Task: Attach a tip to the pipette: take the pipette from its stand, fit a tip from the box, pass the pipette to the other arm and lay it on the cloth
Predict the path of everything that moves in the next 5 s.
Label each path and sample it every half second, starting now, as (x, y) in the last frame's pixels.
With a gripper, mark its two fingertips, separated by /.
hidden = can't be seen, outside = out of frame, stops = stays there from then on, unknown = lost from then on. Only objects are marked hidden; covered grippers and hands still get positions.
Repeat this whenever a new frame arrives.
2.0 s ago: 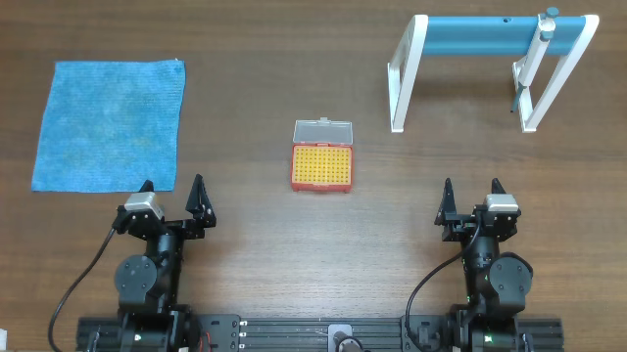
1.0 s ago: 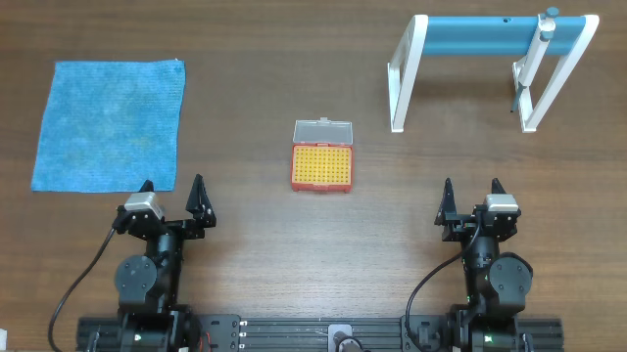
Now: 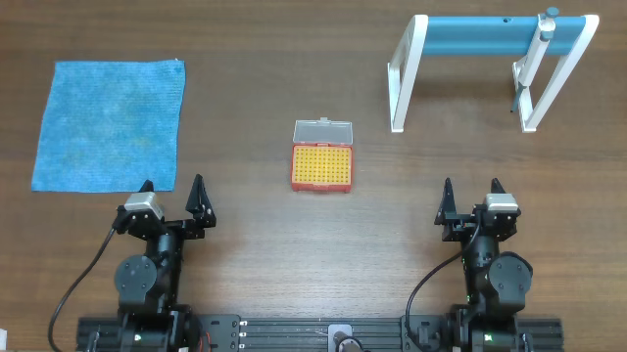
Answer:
white and blue pipette: (534, 56) (535, 56) (535, 56) (531, 55) (535, 52) (444, 75) (395, 93) (362, 108) (330, 124) (321, 126) (318, 127)
robot's right gripper: (449, 176)/(491, 175) (513, 88)/(558, 94) (505, 54)/(547, 54) (523, 53)/(529, 53) (530, 46)/(536, 46) (433, 68)/(438, 66) (331, 117)/(335, 114) (315, 133)/(318, 129) stops

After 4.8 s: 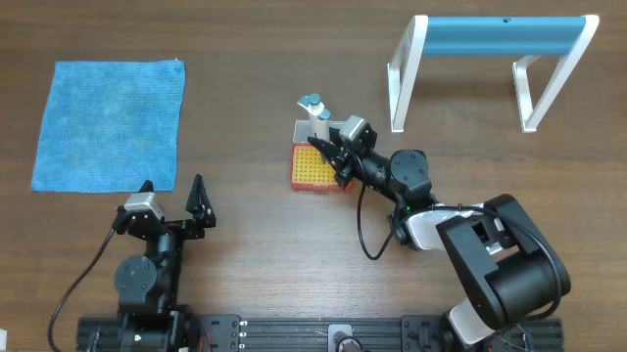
white and blue pipette: (318, 126) (318, 127) (322, 109) (321, 116) (319, 122) (317, 128) (309, 139) (312, 134) (234, 120) (156, 106) (109, 105)
yellow pipette tip: (324, 163) (324, 163) (326, 156) (327, 177) (328, 198) (328, 215) (324, 228) (331, 224) hidden hidden hidden
robot's left gripper: (151, 181)/(197, 176) (151, 181)/(197, 176) (151, 181)/(197, 176) (151, 181)/(197, 176) (227, 195)/(228, 186) (229, 151)/(223, 138) (321, 112)/(316, 131) (317, 100)/(317, 101) (236, 133)/(240, 127) (49, 88)/(58, 86) (105, 90)/(113, 91)
robot's right gripper: (312, 134)/(315, 130) (312, 134)/(315, 130) (312, 113)/(316, 108) (312, 133)/(316, 130) (311, 134)/(314, 131) (305, 143)/(308, 140) (298, 158)/(300, 156) (299, 175)/(316, 158) (363, 139)/(384, 127) (412, 87)/(448, 94) (407, 63)/(441, 71)

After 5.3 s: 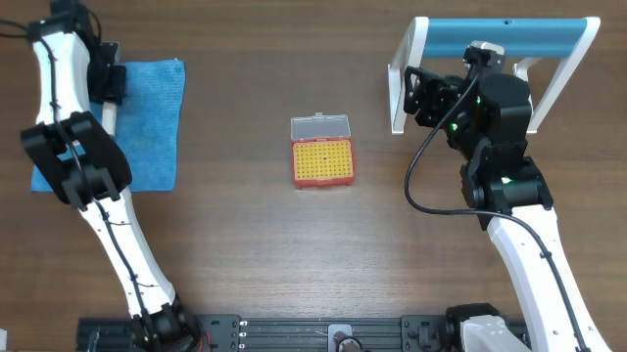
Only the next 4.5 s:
robot's left gripper: (105, 97)/(113, 97) (89, 92)/(134, 93) (112, 27)/(164, 24) (136, 170)/(191, 159) (145, 172)/(198, 160) (143, 178)/(194, 174) stops
robot's right gripper: (407, 63)/(441, 71) (407, 62)/(441, 71) (427, 147)/(474, 128) (423, 186)/(468, 170) (415, 244)/(451, 231) (415, 244)/(451, 231) (415, 244)/(451, 231) (433, 181)/(488, 169) (431, 182)/(482, 174) (431, 181)/(482, 174)

